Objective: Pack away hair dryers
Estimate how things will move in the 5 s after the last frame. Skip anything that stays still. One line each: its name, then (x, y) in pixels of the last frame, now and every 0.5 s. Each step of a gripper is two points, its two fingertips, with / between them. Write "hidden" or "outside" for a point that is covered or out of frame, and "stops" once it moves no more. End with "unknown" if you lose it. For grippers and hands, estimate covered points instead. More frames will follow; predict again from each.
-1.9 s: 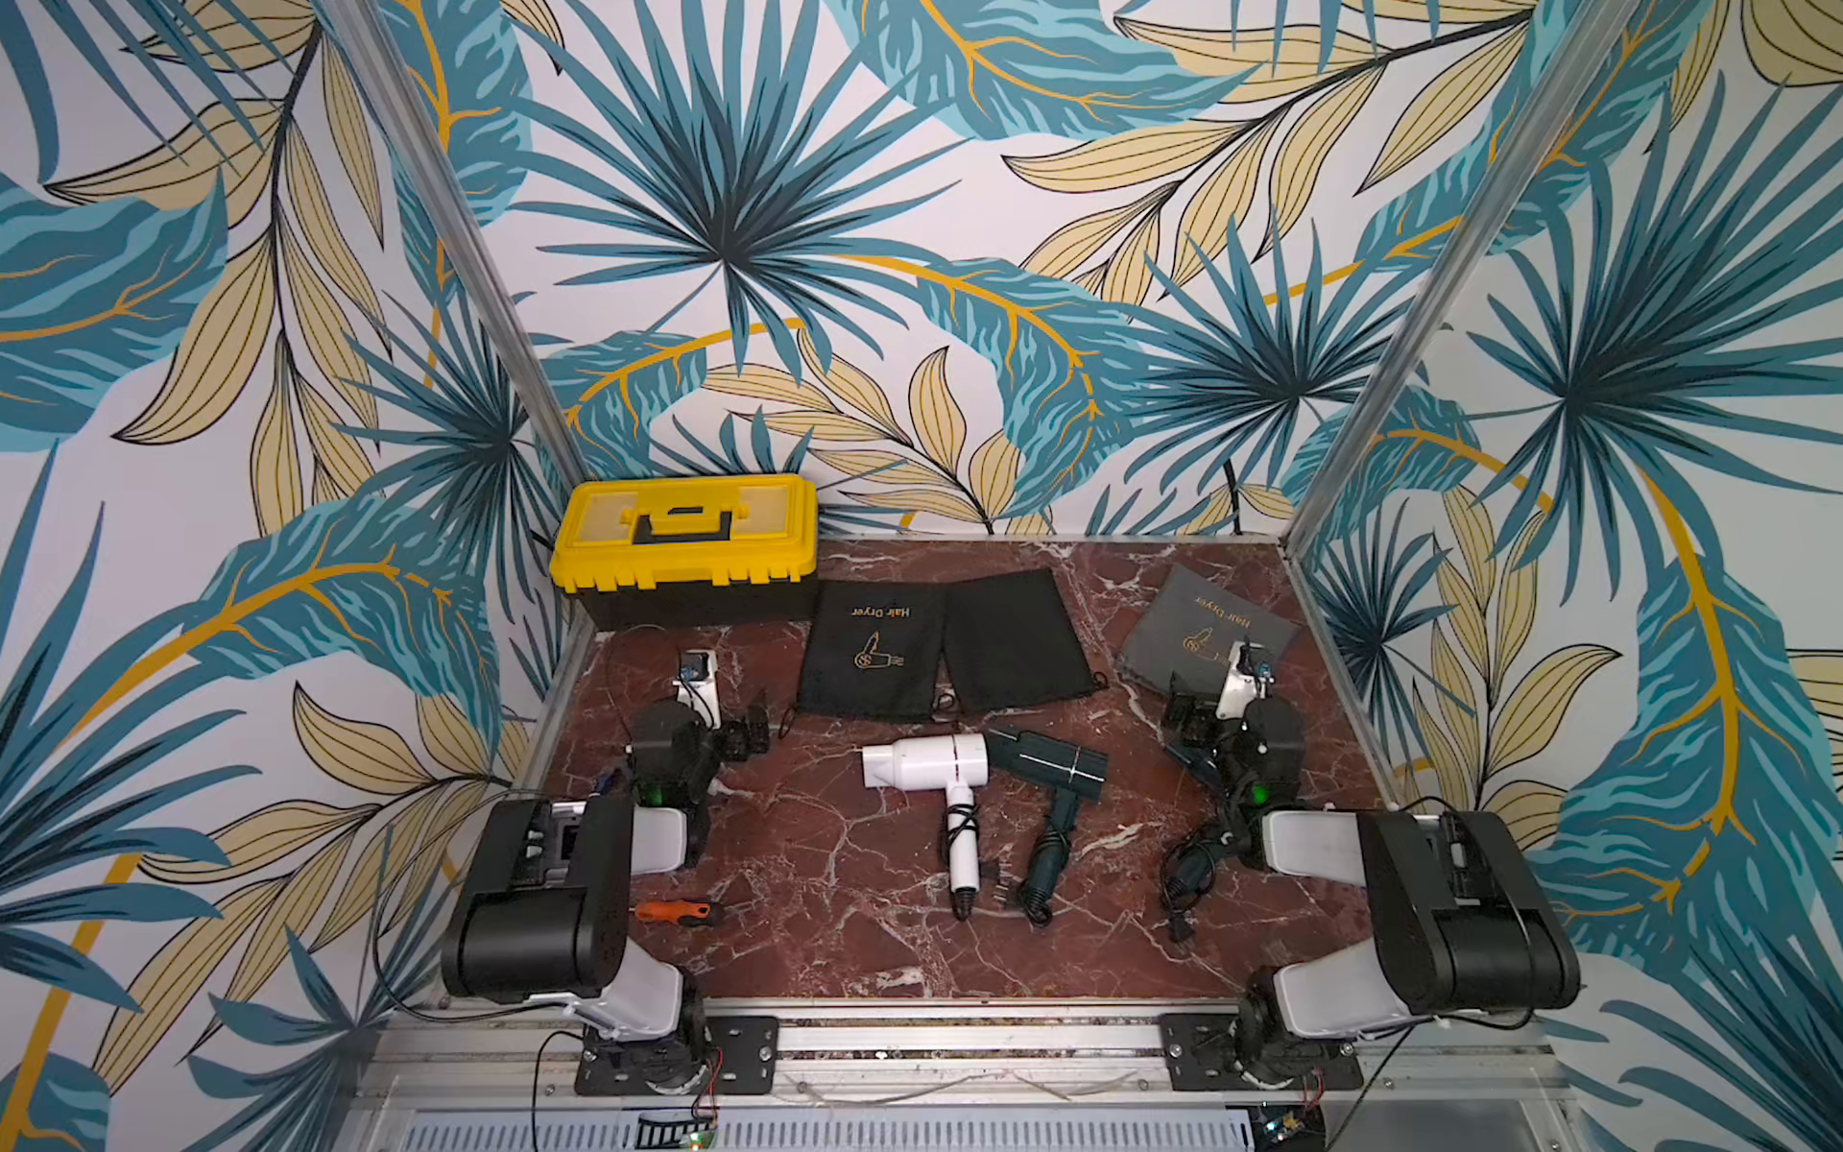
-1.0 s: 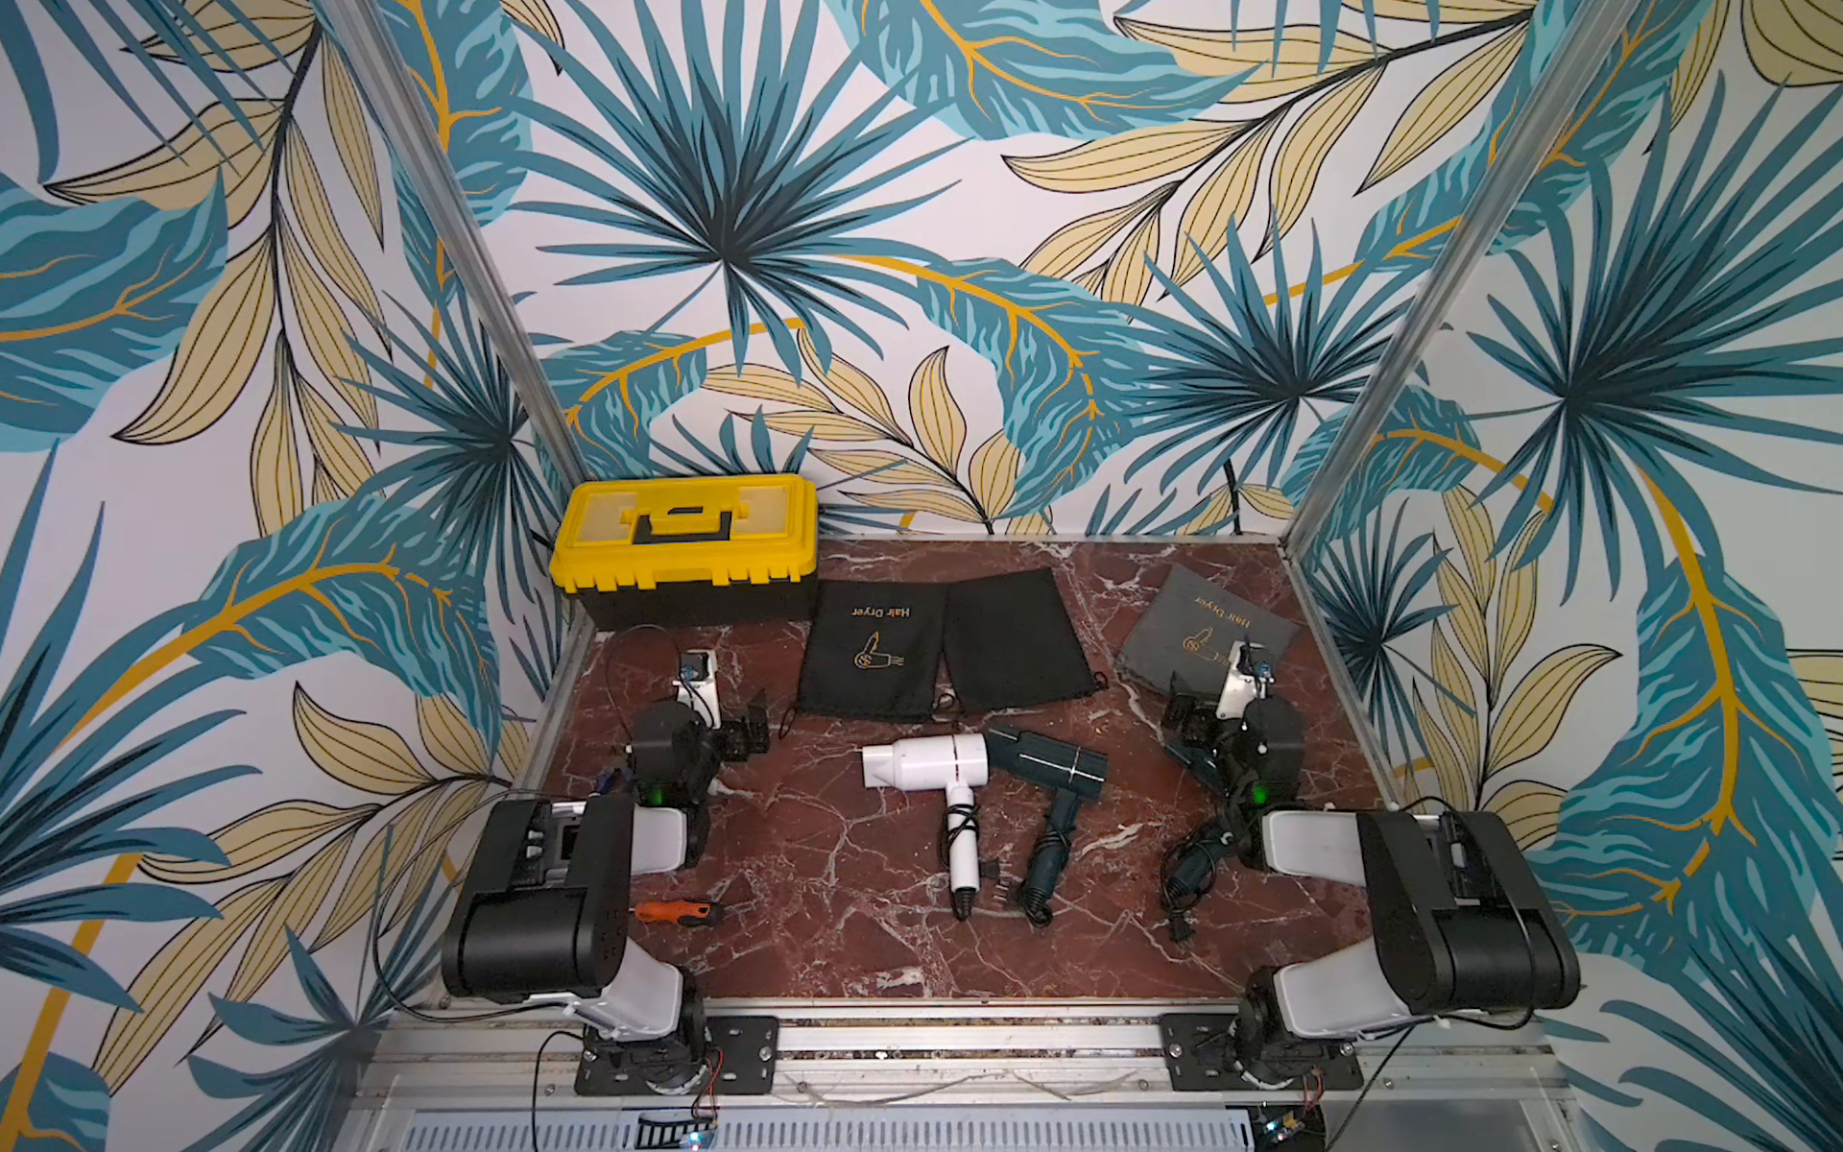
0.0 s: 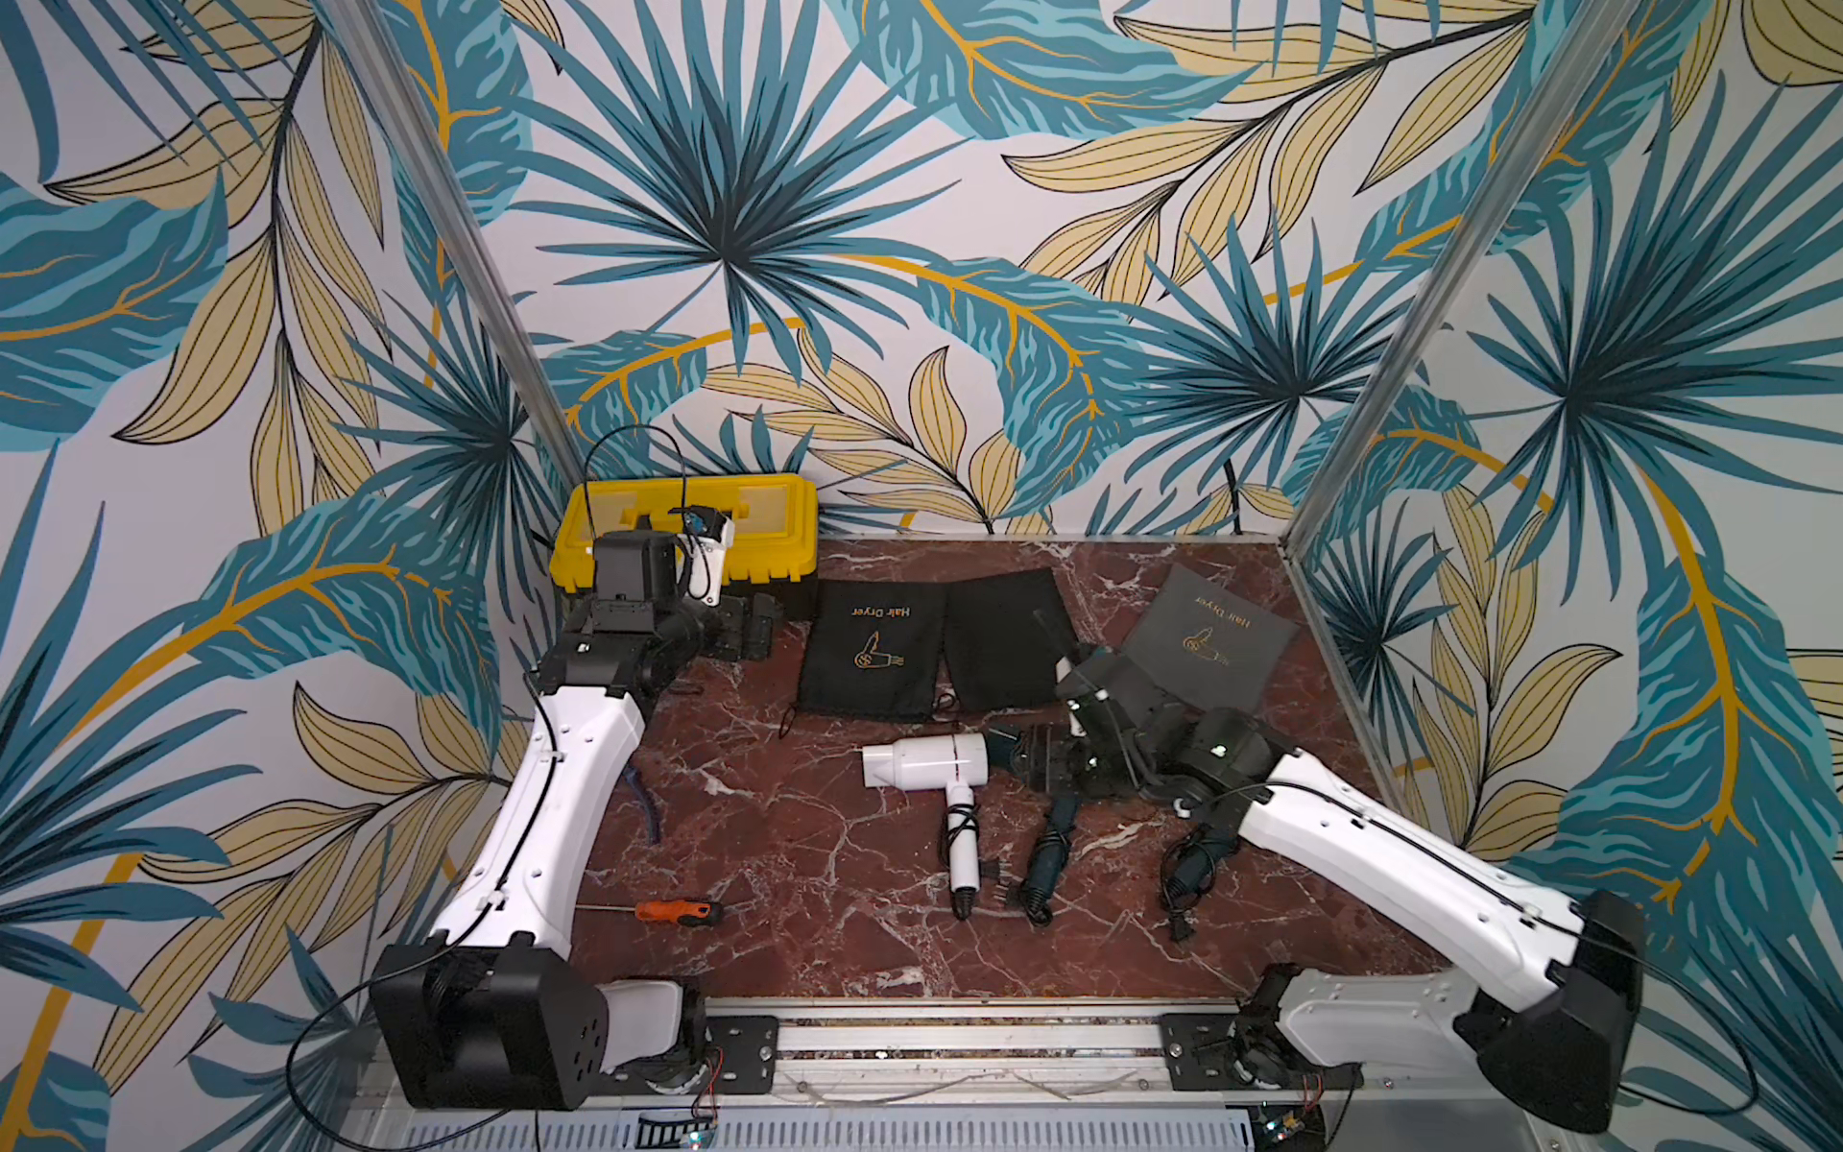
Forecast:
white hair dryer: (939, 798) (939, 798) (939, 798) (939, 796) (937, 788) (933, 747) (933, 698) (909, 680) (899, 675) stops
robot's left gripper: (706, 601)/(780, 612) (721, 595)/(791, 601) (726, 599)/(795, 606) (736, 600)/(803, 607) (742, 602)/(808, 608) (786, 567)/(836, 579) (838, 592)/(861, 590) (866, 611)/(877, 610) (867, 628)/(875, 632) (878, 656)/(888, 664) (877, 666)/(884, 673)
robot's right gripper: (1016, 760)/(1066, 762) (956, 851)/(999, 846) (945, 856)/(986, 852) (952, 852)/(977, 849) (957, 838)/(981, 833) (967, 794)/(991, 785) (978, 747)/(1002, 734) (956, 721)/(981, 703) stops

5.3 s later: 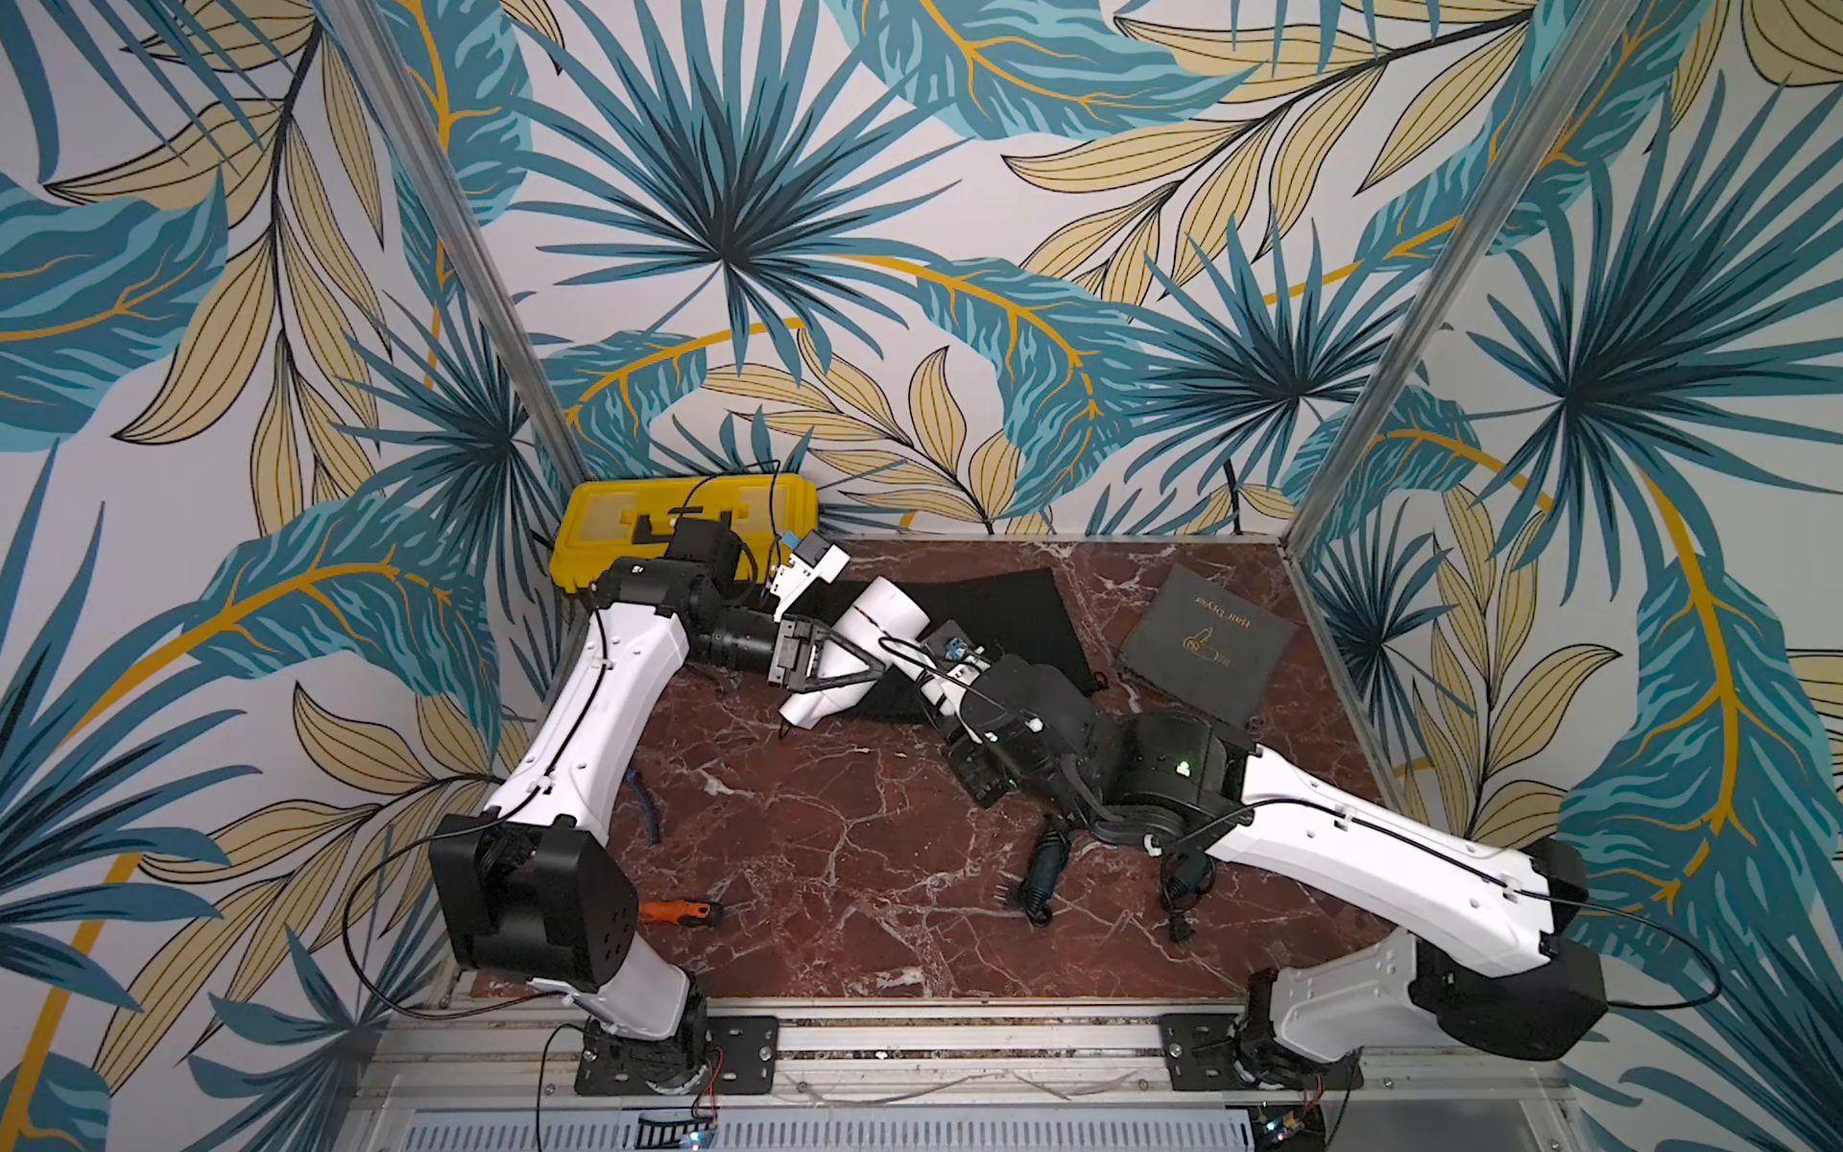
white hair dryer: (890, 677) (881, 683) (878, 683) (890, 687) (901, 691) (896, 695) (877, 681) (857, 654) (841, 625) (862, 644) (879, 657)
robot's left gripper: (878, 665)/(885, 668) (870, 671)/(879, 679) (871, 671)/(880, 680) (889, 675)/(894, 694) (891, 675)/(895, 696) (888, 678)/(893, 698) (881, 669)/(888, 688) (872, 642)/(880, 663) (859, 621)/(866, 641) (888, 648)/(892, 668) (892, 656)/(895, 669)
robot's right gripper: (943, 723)/(967, 701) (925, 742)/(949, 725) (911, 749)/(933, 739) (940, 754)/(979, 730) (948, 767)/(977, 750) (943, 780)/(959, 771) (892, 771)/(909, 765) (854, 722)/(873, 719) (827, 683)/(844, 683) (870, 716)/(895, 710) (892, 724)/(921, 719)

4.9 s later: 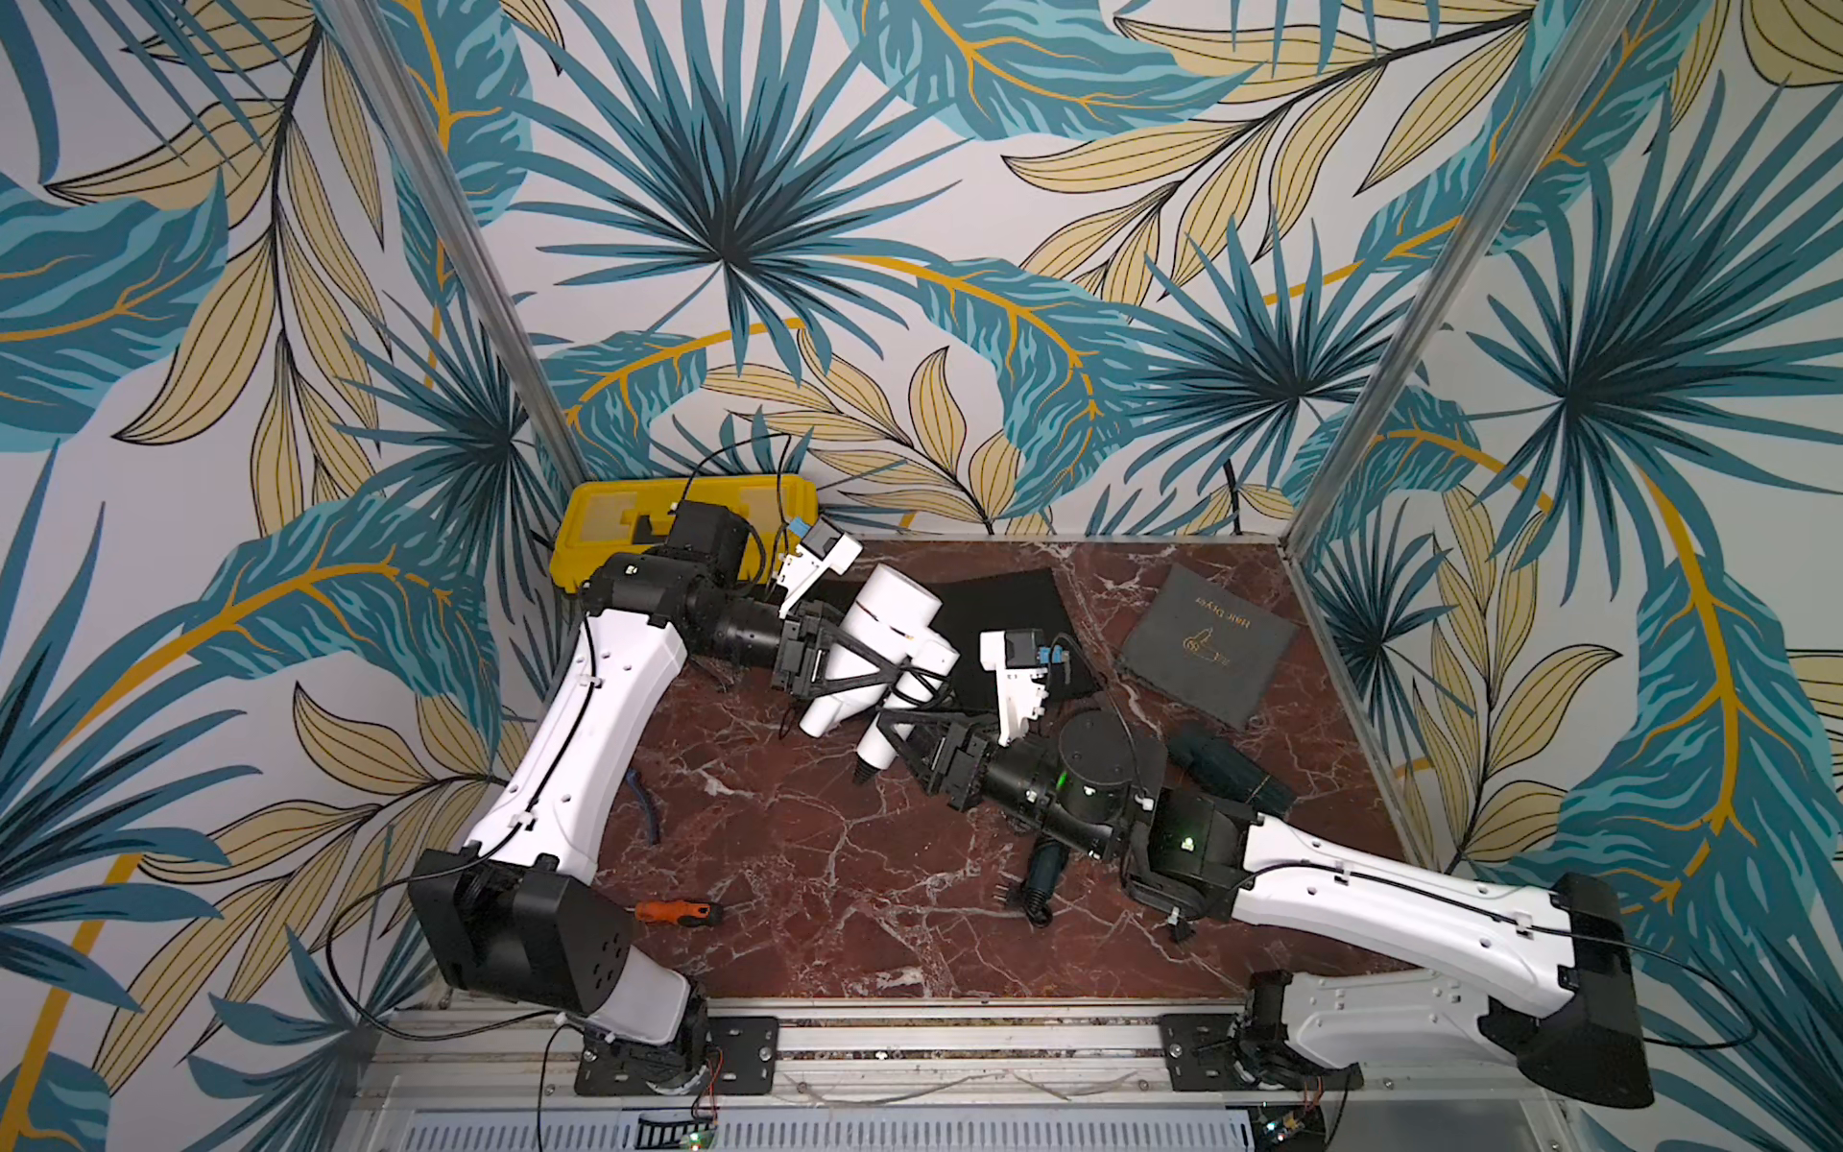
white hair dryer: (878, 660) (881, 651) (881, 651) (875, 649) (889, 647) (953, 643) (1038, 663) (1144, 666) (1172, 669) (1174, 671) (1150, 660)
robot's left gripper: (892, 655)/(895, 669) (888, 644)/(892, 656) (891, 643)/(893, 654) (890, 641)/(891, 652) (893, 651)/(893, 661) (889, 645)/(893, 665) (860, 619)/(897, 664) (884, 674)/(904, 721) (891, 691)/(904, 730) (904, 699)/(907, 710) (901, 697)/(901, 698)
robot's right gripper: (885, 719)/(912, 713) (911, 728)/(938, 727) (871, 731)/(897, 731) (850, 720)/(871, 719) (861, 728)/(875, 726) (916, 715)/(932, 714) (1029, 736)/(1051, 736) (1119, 736)/(1142, 738) (1137, 739)/(1160, 742) stops

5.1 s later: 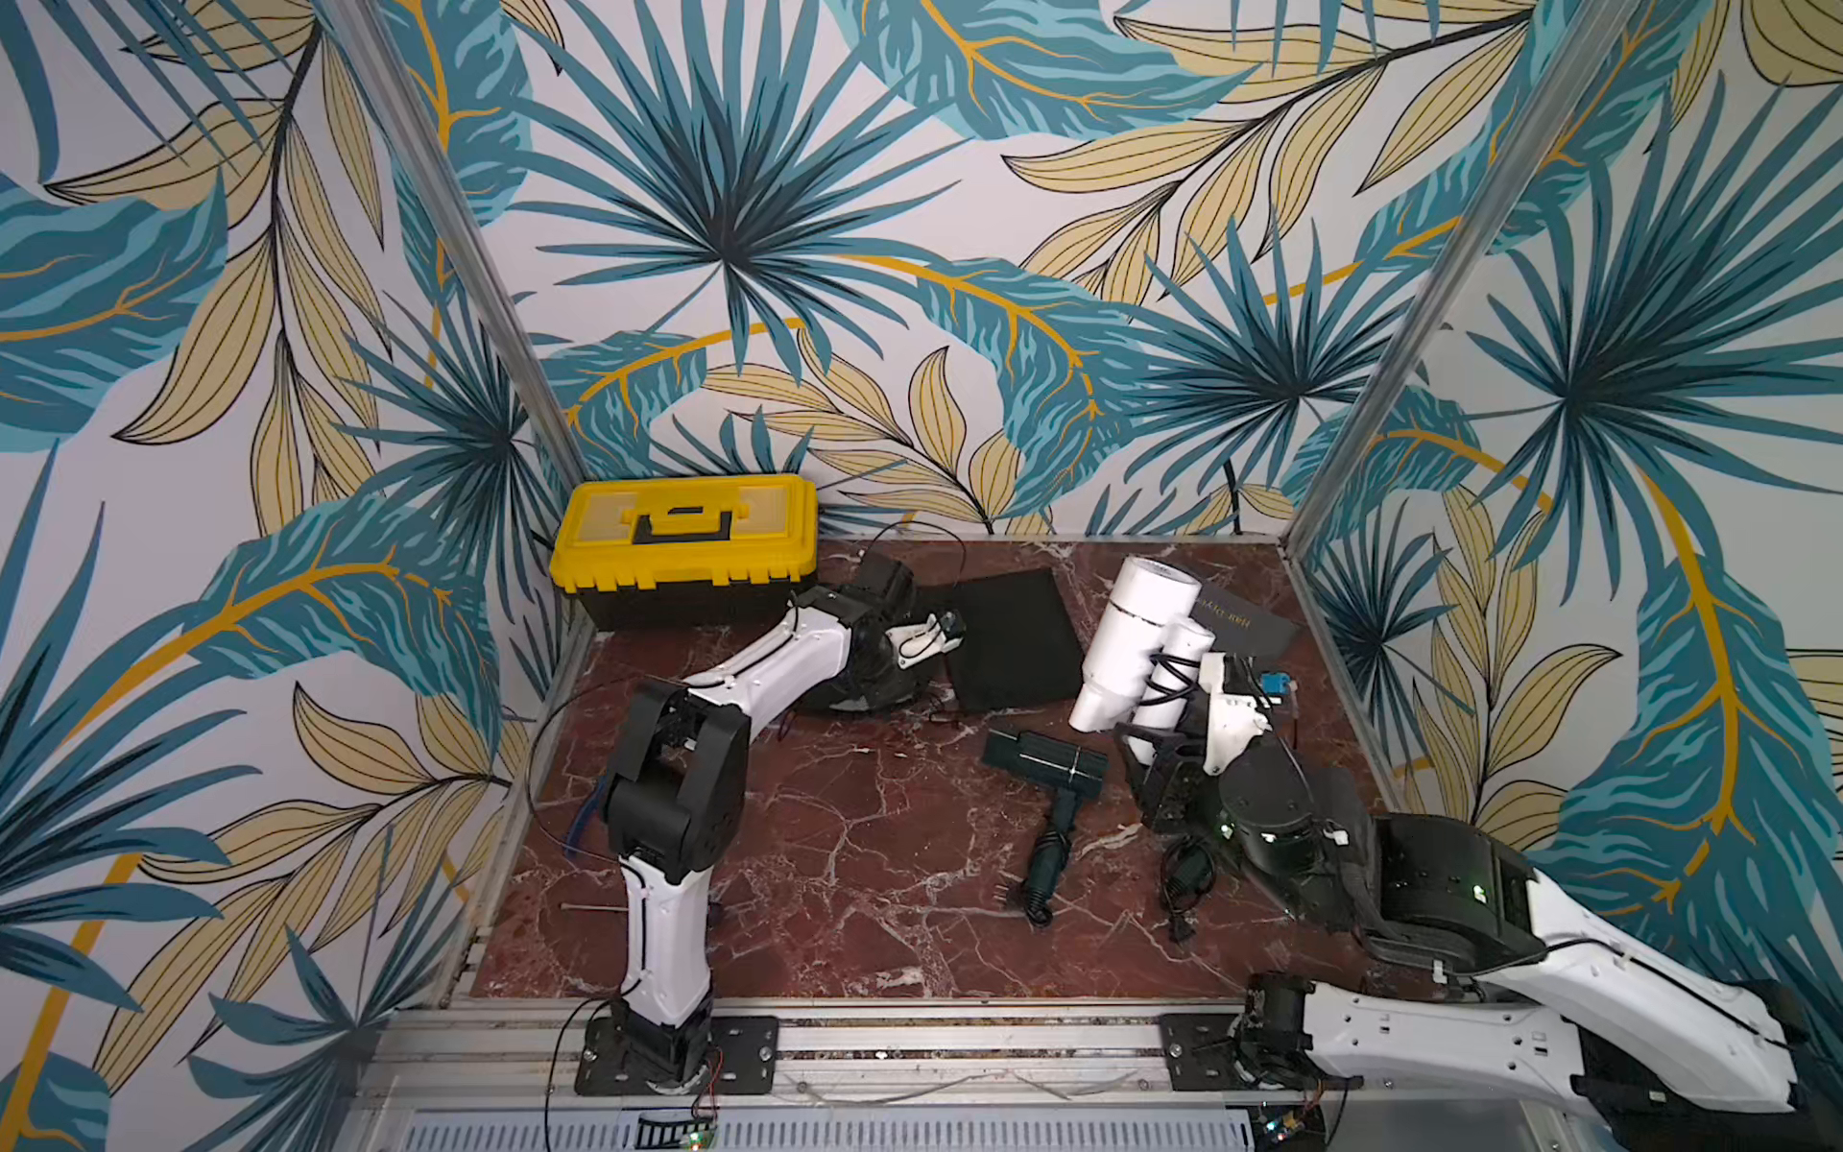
white hair dryer: (1143, 657) (1024, 700) (952, 723) (952, 716) (962, 710) (966, 710) (966, 713) (968, 713) (969, 721) (970, 750) (945, 720)
black drawstring bag with gold logo: (870, 651) (877, 663) (893, 671) (922, 672) (947, 675) (944, 677) (950, 684) (955, 686) (955, 695) (958, 739) (934, 711)
robot's left gripper: (902, 682)/(902, 683) (918, 614)/(918, 614) (923, 620)/(923, 620) (938, 620)/(939, 620) (957, 646)/(958, 646) (961, 661)/(962, 662) (975, 679)/(975, 679) (983, 684)/(983, 684) (974, 666)/(974, 666) (970, 676)/(970, 676) (948, 651)/(948, 651)
robot's right gripper: (1119, 730)/(1145, 730) (991, 779)/(1016, 772) (964, 786)/(988, 779) (972, 779)/(997, 772) (975, 763)/(1001, 758) (968, 759)/(993, 756) (971, 752)/(995, 749) (970, 745)/(994, 743) (970, 737)/(996, 735) (963, 721)/(994, 718) (1005, 721)/(1022, 720)

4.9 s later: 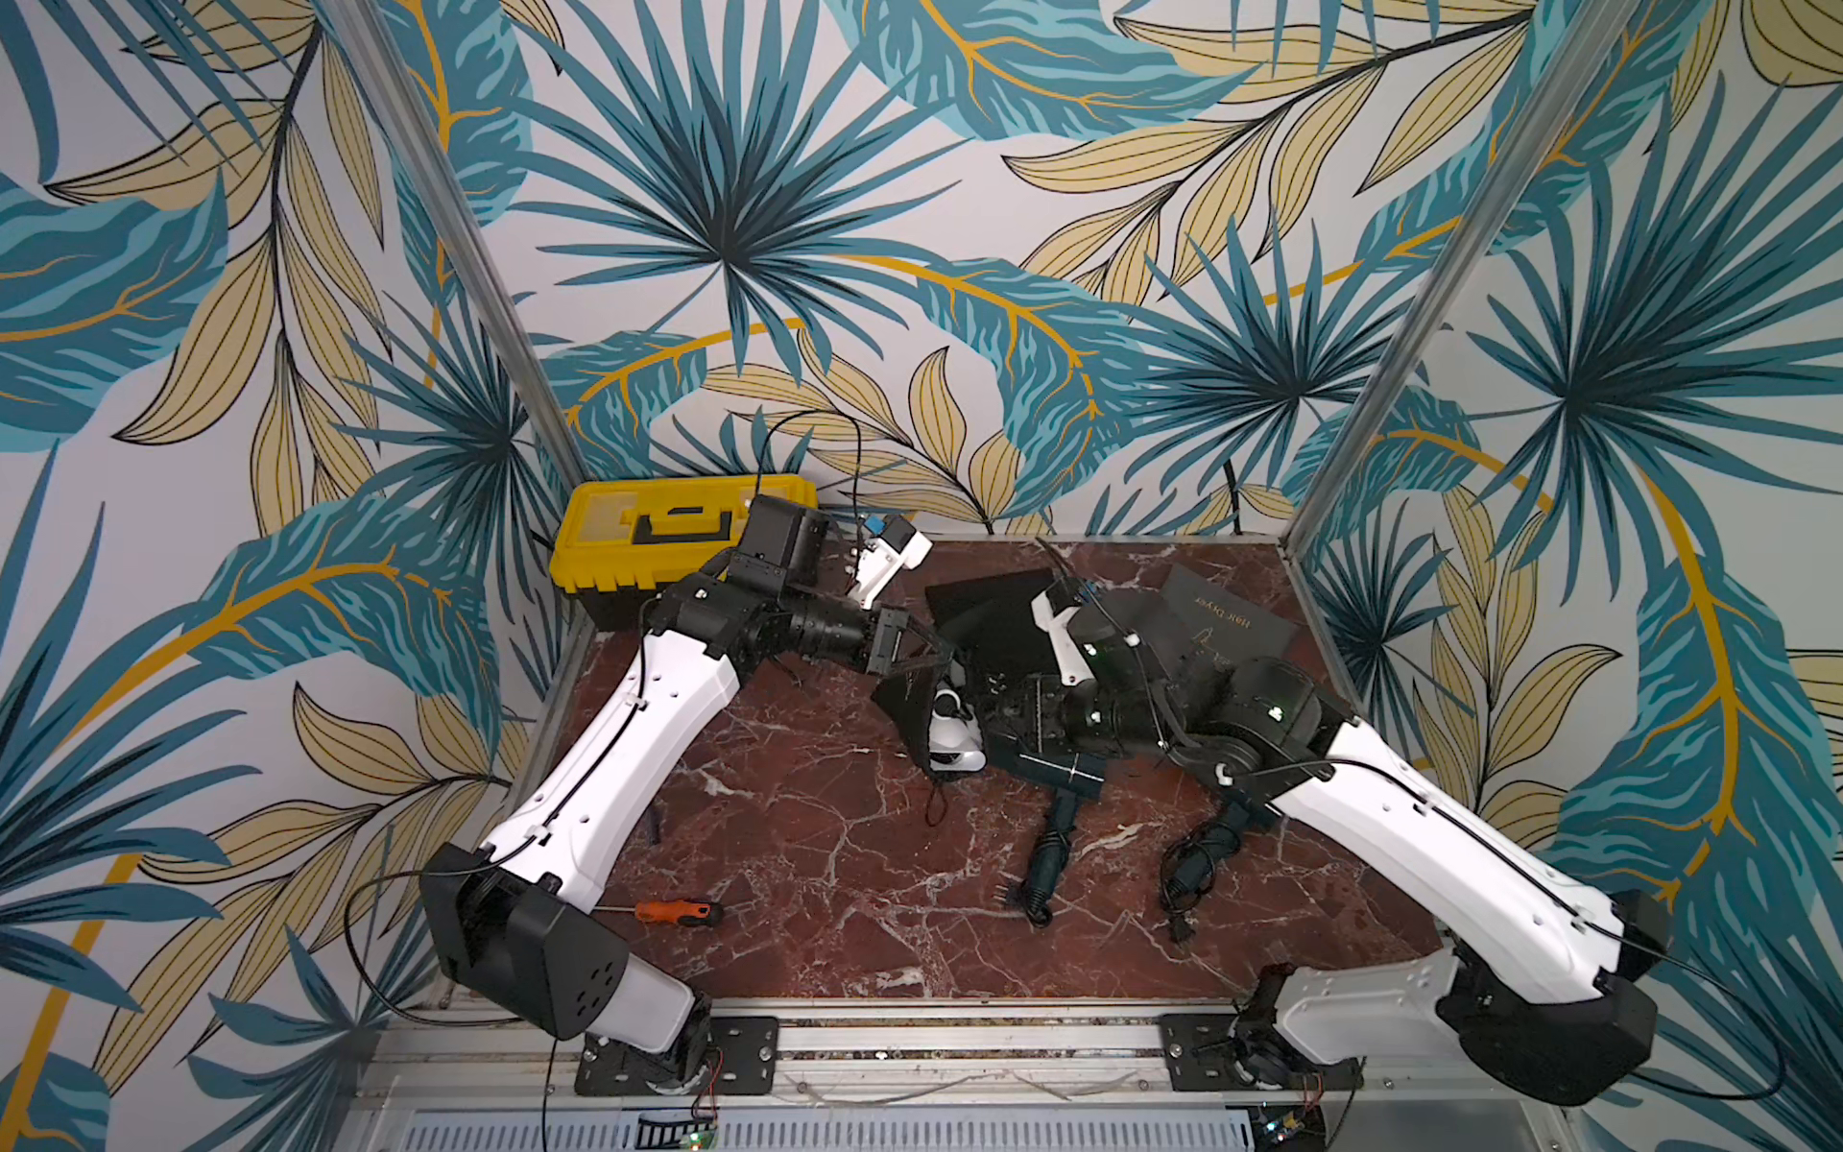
white hair dryer: (945, 720) (947, 719) (949, 718) (952, 716) (955, 713) (940, 708) (920, 708) (901, 706) hidden hidden hidden
robot's left gripper: (951, 655)/(951, 655) (944, 641)/(944, 641) (944, 641)/(945, 641) (943, 639)/(943, 639) (926, 630)/(926, 630) (907, 622)/(907, 622) (896, 613)/(896, 613) (885, 635)/(885, 635) stops
robot's right gripper: (1001, 712)/(1020, 711) (999, 729)/(1021, 727) (976, 719)/(1000, 716) (976, 719)/(998, 716) (1001, 700)/(1001, 700) (995, 673)/(995, 673) (966, 696)/(971, 695) (951, 723)/(978, 718) (941, 781)/(970, 778) (922, 784)/(951, 782) (941, 780)/(973, 778)

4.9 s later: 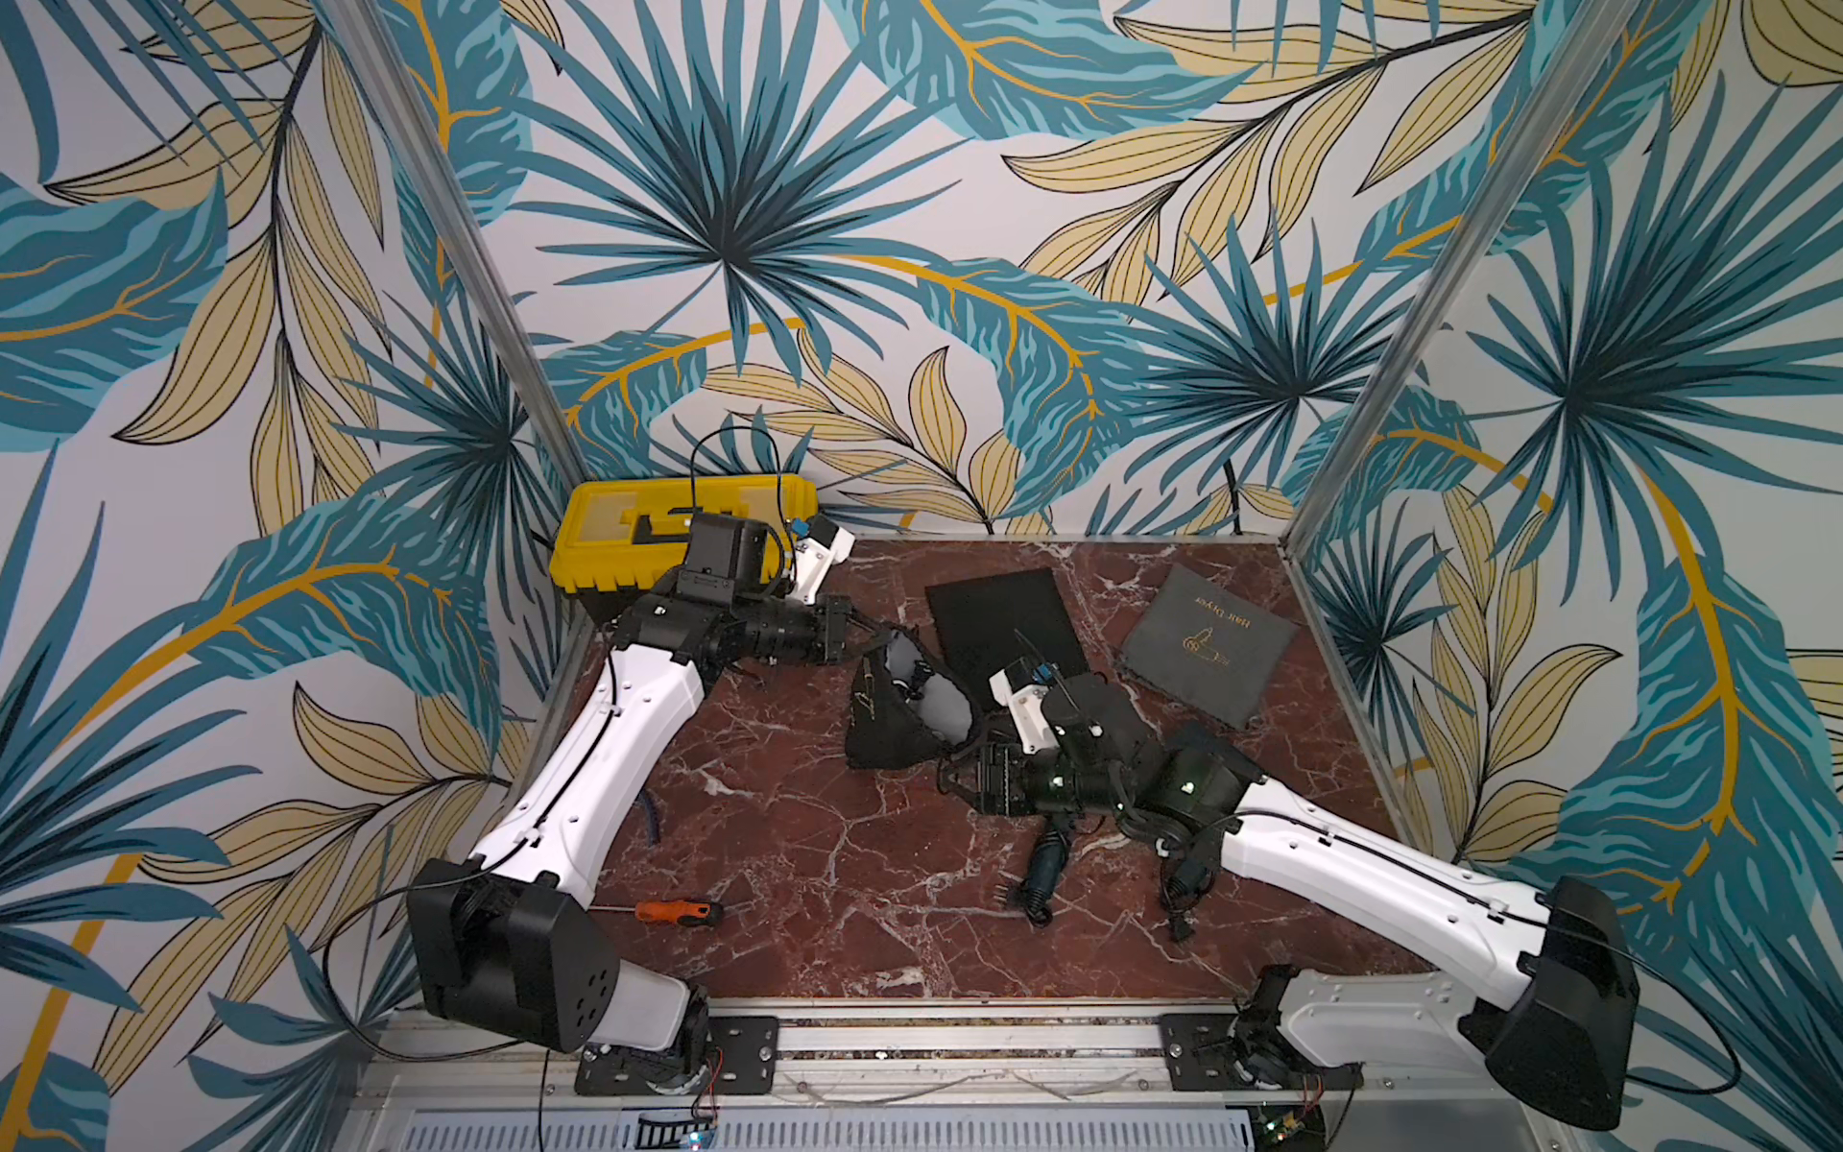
black drawstring bag with gold logo: (904, 706) (907, 706) (900, 700) (883, 701) (879, 707) (880, 714) (881, 717) (878, 717) stops
robot's left gripper: (888, 636)/(888, 635) (888, 636)/(888, 636) (876, 624)/(876, 624) (830, 627)/(842, 614) (788, 613)/(825, 590) (836, 637)/(872, 611) (869, 597)/(901, 572) (899, 613)/(916, 604) (892, 628)/(893, 627) (849, 573)/(850, 572) (782, 506)/(783, 505)
robot's right gripper: (945, 779)/(976, 776) (923, 775)/(948, 773) (932, 760)/(933, 760) (906, 739)/(906, 739) (888, 779)/(888, 779) (874, 807)/(874, 807) (871, 806)/(871, 806) (866, 802)/(866, 802) (873, 802)/(873, 802) (920, 810)/(921, 809) (985, 780)/(985, 780)

